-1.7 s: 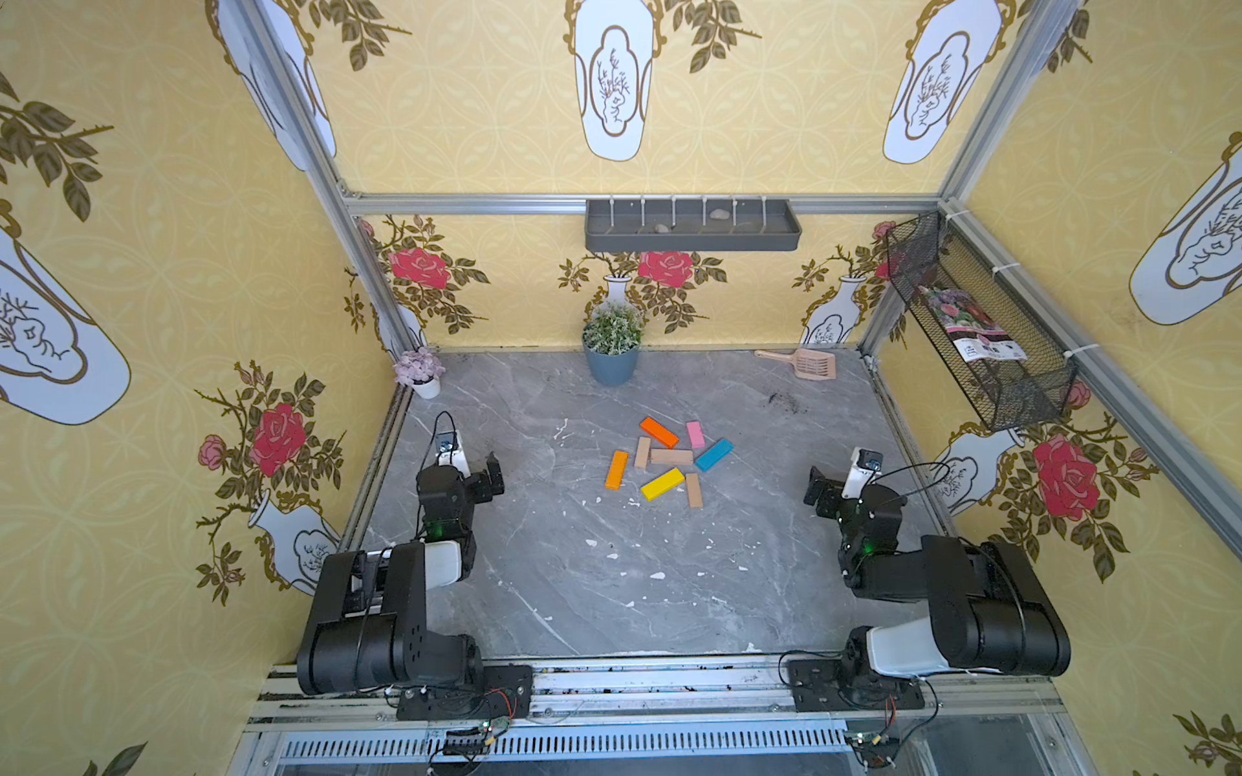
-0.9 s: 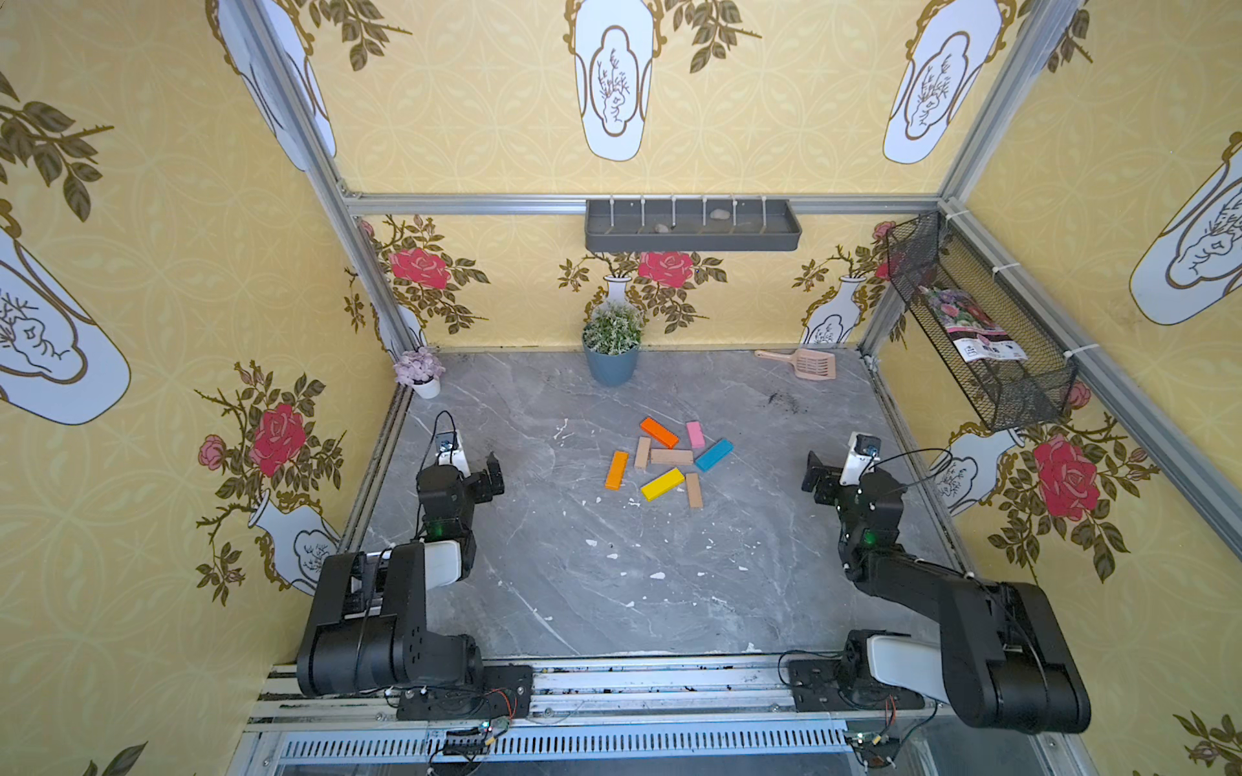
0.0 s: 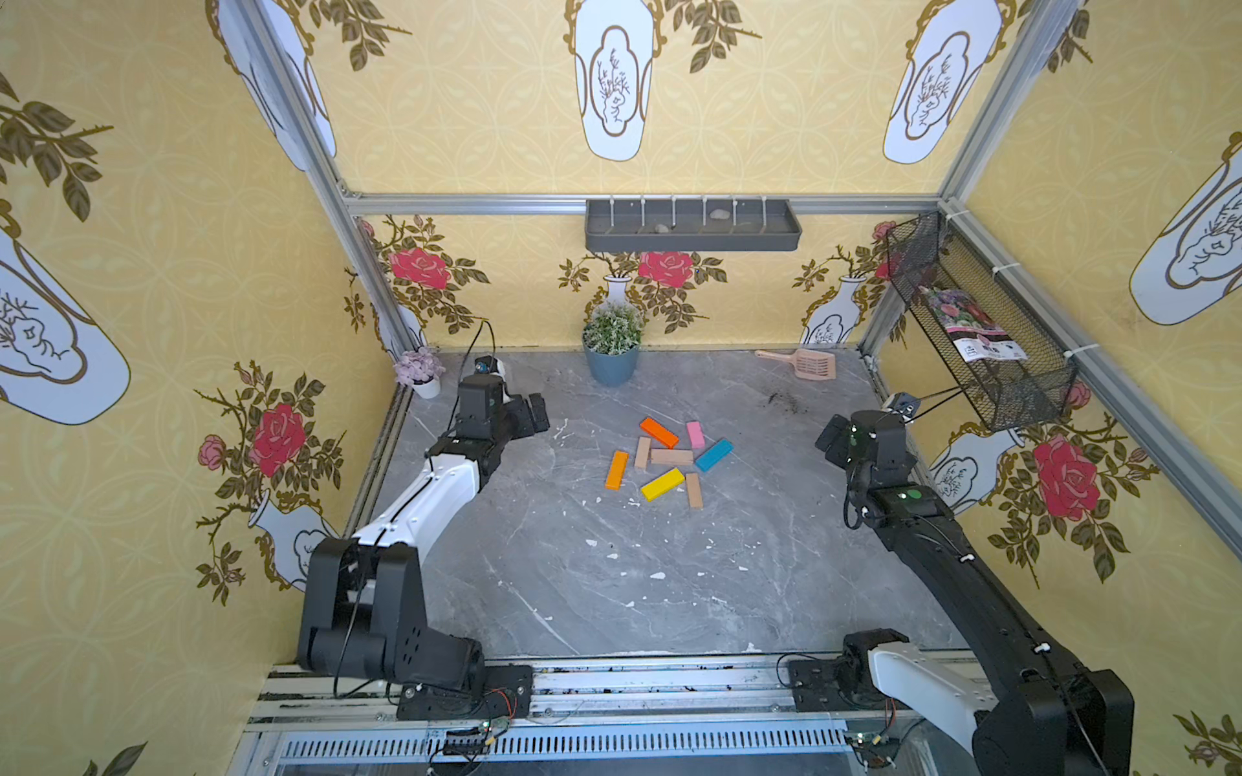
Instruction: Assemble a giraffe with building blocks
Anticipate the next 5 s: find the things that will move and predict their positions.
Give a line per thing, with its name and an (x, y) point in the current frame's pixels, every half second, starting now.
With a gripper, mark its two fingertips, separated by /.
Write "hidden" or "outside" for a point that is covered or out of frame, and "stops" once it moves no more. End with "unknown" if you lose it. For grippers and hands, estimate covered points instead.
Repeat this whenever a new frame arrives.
red-orange block: (660, 433) (660, 433) (660, 433) (660, 433) (668, 438) (677, 444) (685, 450) (689, 450) (694, 452) (690, 458) (684, 461)
left gripper: (538, 396)/(545, 423) (594, 388)/(597, 415) (627, 383)/(628, 410) (642, 390)/(644, 415) (664, 402)/(664, 427) (686, 415)/(683, 440) (708, 427)/(702, 452) (707, 421)/(703, 444) (717, 419)/(712, 441) (711, 428)/(703, 445) (672, 433)/(656, 446)
right gripper: (834, 417)/(817, 444) (825, 452)/(810, 473) (814, 467)/(801, 487) (807, 466)/(794, 489) (804, 465)/(790, 489) (801, 464)/(787, 489) (798, 464)/(784, 489) (795, 462)/(781, 487) (791, 462)/(777, 487) stops

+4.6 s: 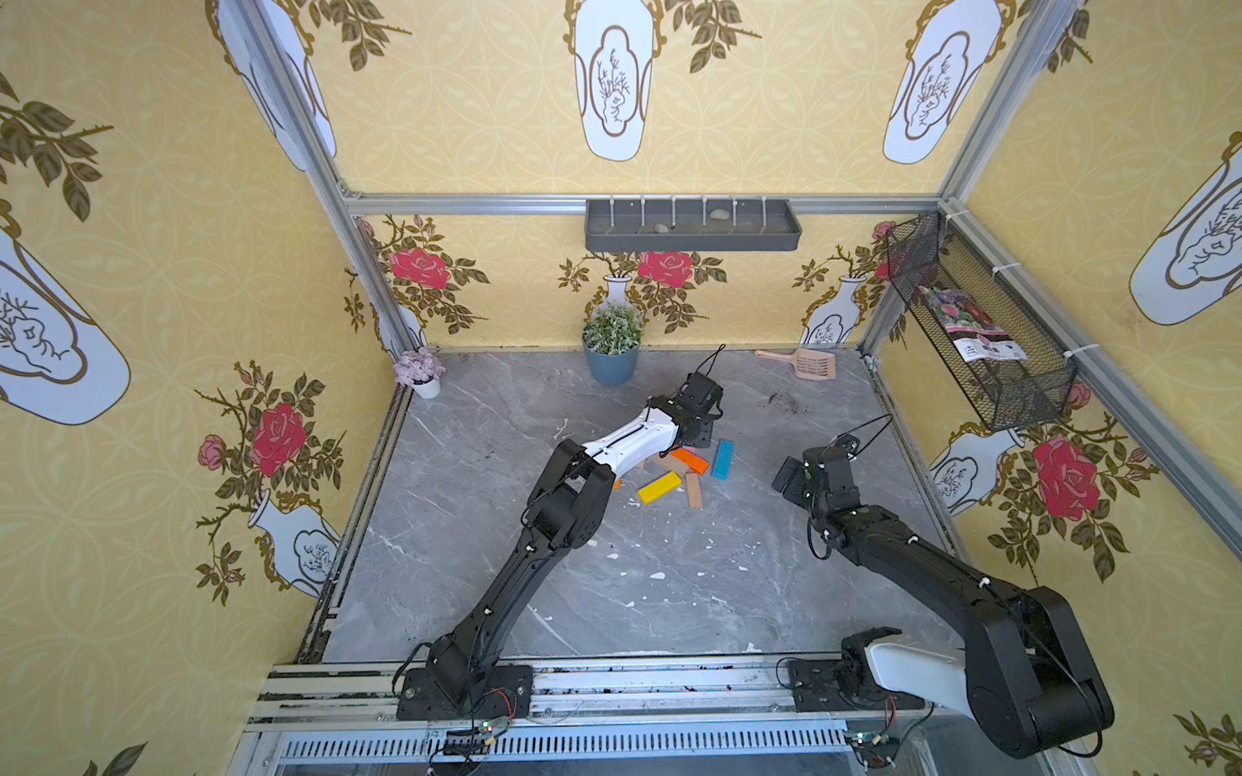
pink block: hidden (625, 446) (621, 436) hidden hidden (602, 429) (602, 429) (602, 429) hidden hidden hidden
plain wooden block: (642, 454) (623, 461) (605, 464) stops
left gripper: (708, 431)/(699, 446) (659, 434)/(640, 446) (635, 425)/(612, 441) (607, 425)/(588, 442) (608, 425)/(588, 443) (612, 425)/(590, 446) (577, 440)/(567, 461) (526, 459)/(536, 479) (496, 466)/(517, 493) (500, 461)/(521, 487) (505, 460)/(524, 487)
right gripper: (786, 460)/(772, 485) (783, 458)/(770, 486) (780, 458)/(769, 485) (780, 458)/(769, 485) (780, 458)/(769, 485) (782, 456)/(769, 483) (705, 440)/(698, 469) (604, 423)/(603, 453) (564, 421)/(561, 447) (572, 414)/(566, 439) (584, 410)/(577, 433)

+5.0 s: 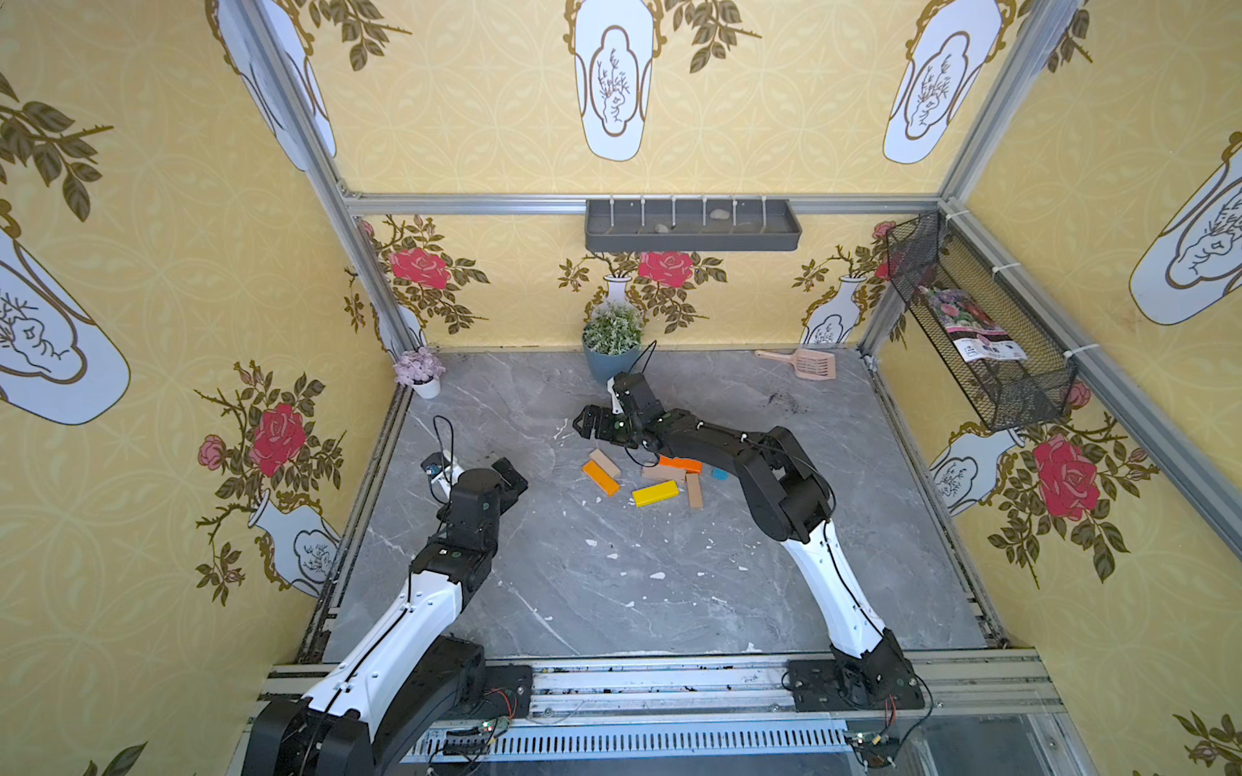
light orange block: (600, 477) (600, 477) (600, 477) (600, 477) hidden hidden hidden hidden hidden (629, 427) hidden
left gripper: (505, 460)/(524, 487) (505, 458)/(524, 485) (503, 461)/(521, 484) (520, 460)/(532, 479) (520, 460)/(532, 479) (524, 459)/(535, 479) (551, 453)/(561, 477) (578, 446)/(586, 475) stops
right gripper: (584, 409)/(576, 433) (588, 417)/(584, 442) (593, 467)/(602, 494) (587, 484)/(599, 510) (581, 486)/(595, 511) (603, 476)/(616, 499) (615, 448)/(623, 471) (627, 421)/(631, 442) stops

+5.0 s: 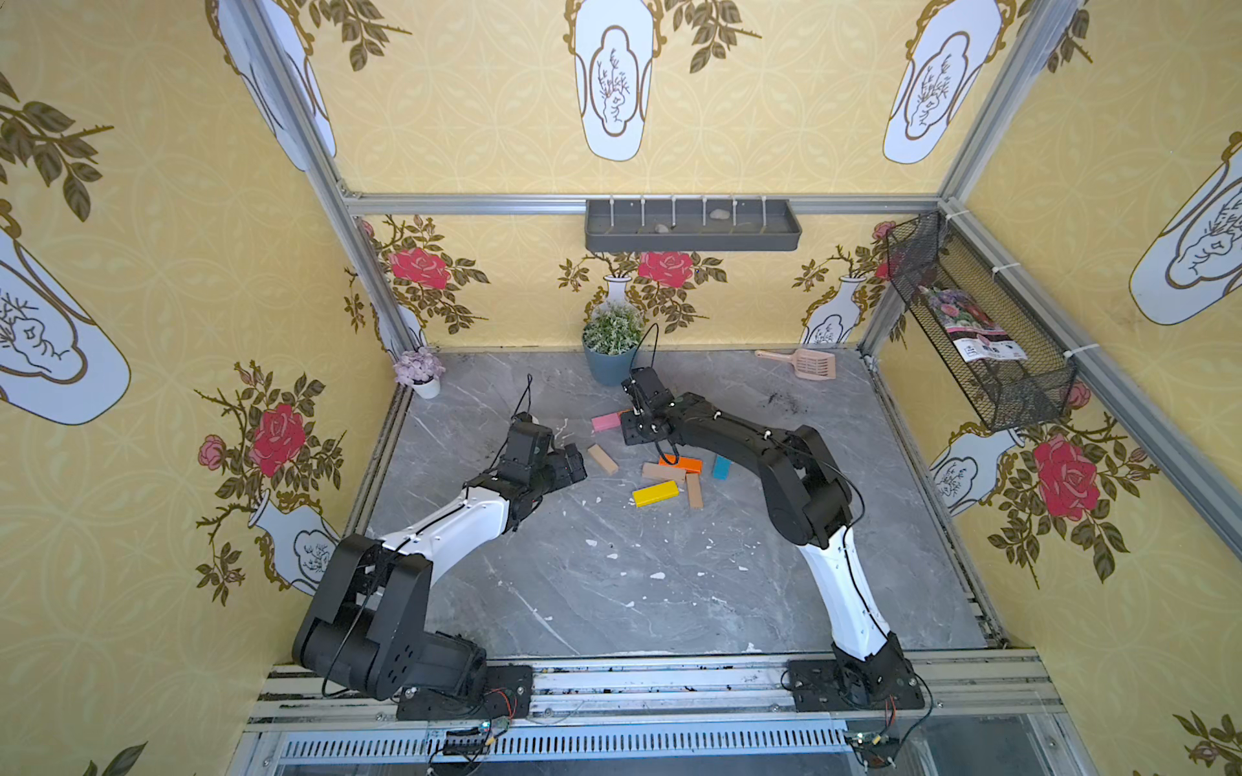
right gripper: (623, 419)/(625, 442) (633, 466)/(637, 493) (639, 471)/(642, 497) (656, 458)/(660, 485) (651, 458)/(659, 481) (652, 470)/(660, 494) (639, 463)/(645, 488) (634, 459)/(640, 484) stops

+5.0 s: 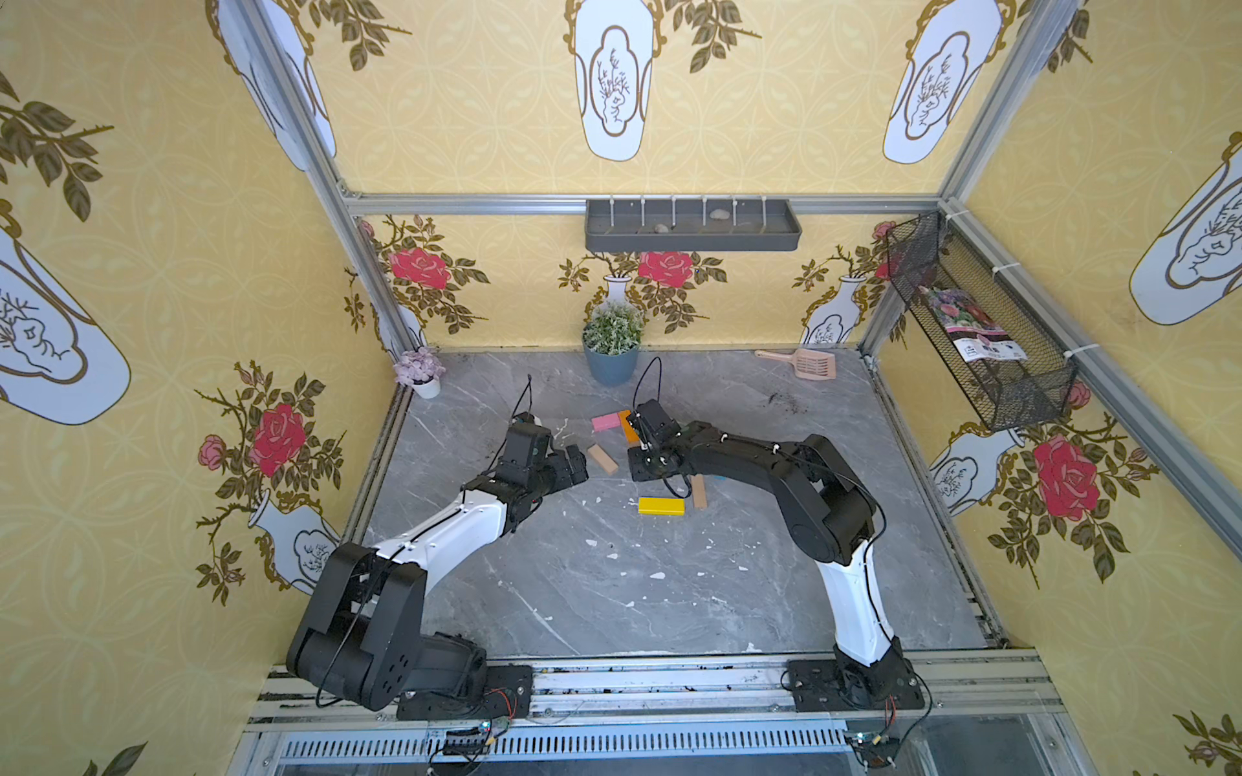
left gripper: (576, 448)/(584, 477) (576, 448)/(584, 477) (576, 448)/(584, 477) (596, 468)/(599, 501) (686, 493)/(674, 524) (697, 517)/(675, 540) (695, 514)/(674, 533) (686, 512)/(666, 531) (678, 511)/(651, 513) (668, 503)/(643, 516) (668, 505)/(644, 518)
right gripper: (629, 454)/(635, 479) (629, 454)/(635, 479) (629, 454)/(635, 479) (688, 425)/(689, 457) (743, 452)/(738, 483) (746, 448)/(739, 479) (740, 448)/(737, 479) (737, 448)/(734, 479) (748, 446)/(743, 477) (780, 449)/(769, 476) (782, 452)/(771, 479)

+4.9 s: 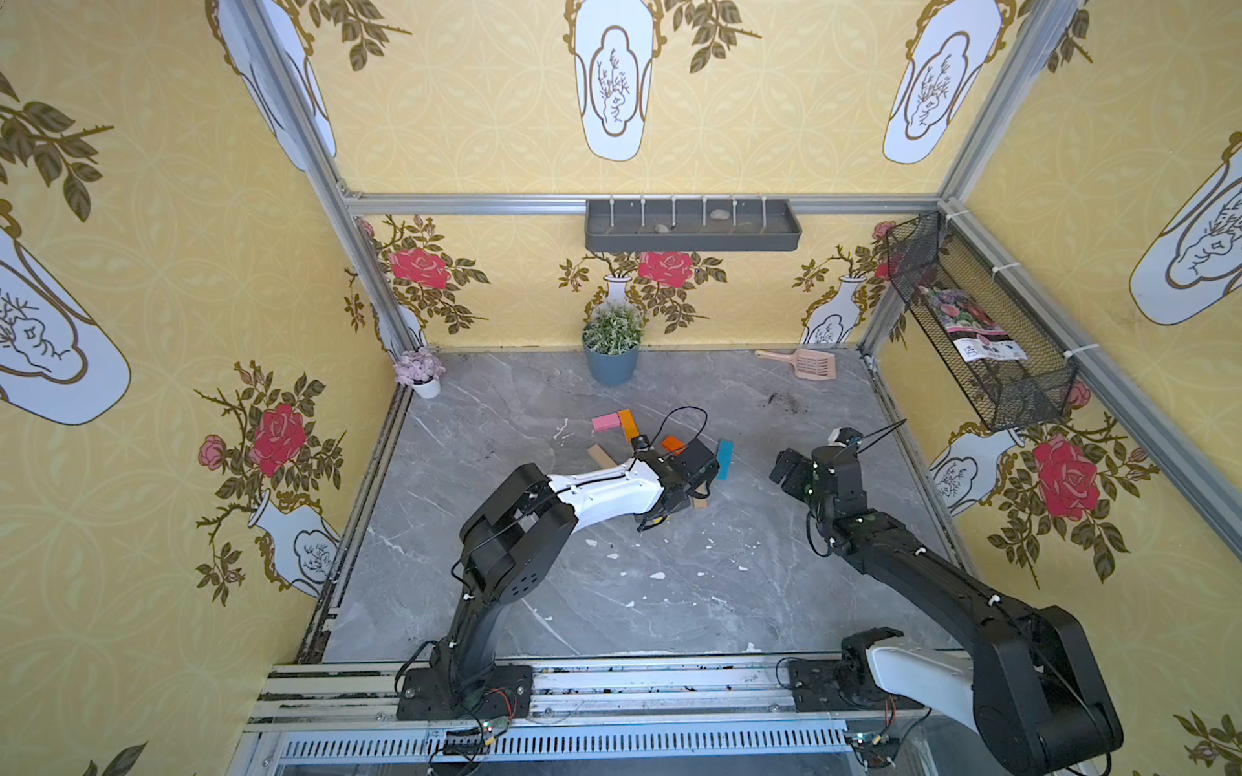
left gripper: (668, 504)/(644, 518) (668, 506)/(644, 520) (668, 502)/(644, 512) (668, 501)/(642, 510) (668, 501)/(642, 510) (669, 498)/(638, 507) (632, 475)/(624, 491) (600, 463)/(606, 493) (598, 466)/(602, 499) (602, 463)/(606, 495) (614, 453)/(617, 480)
right gripper: (782, 452)/(770, 479) (784, 454)/(772, 479) (784, 454)/(772, 479) (784, 454)/(772, 479) (784, 454)/(772, 479) (784, 453)/(772, 479) (748, 447)/(743, 477) (698, 461)/(699, 492) (687, 483)/(690, 512) (711, 493)/(712, 520) (734, 487)/(732, 510)

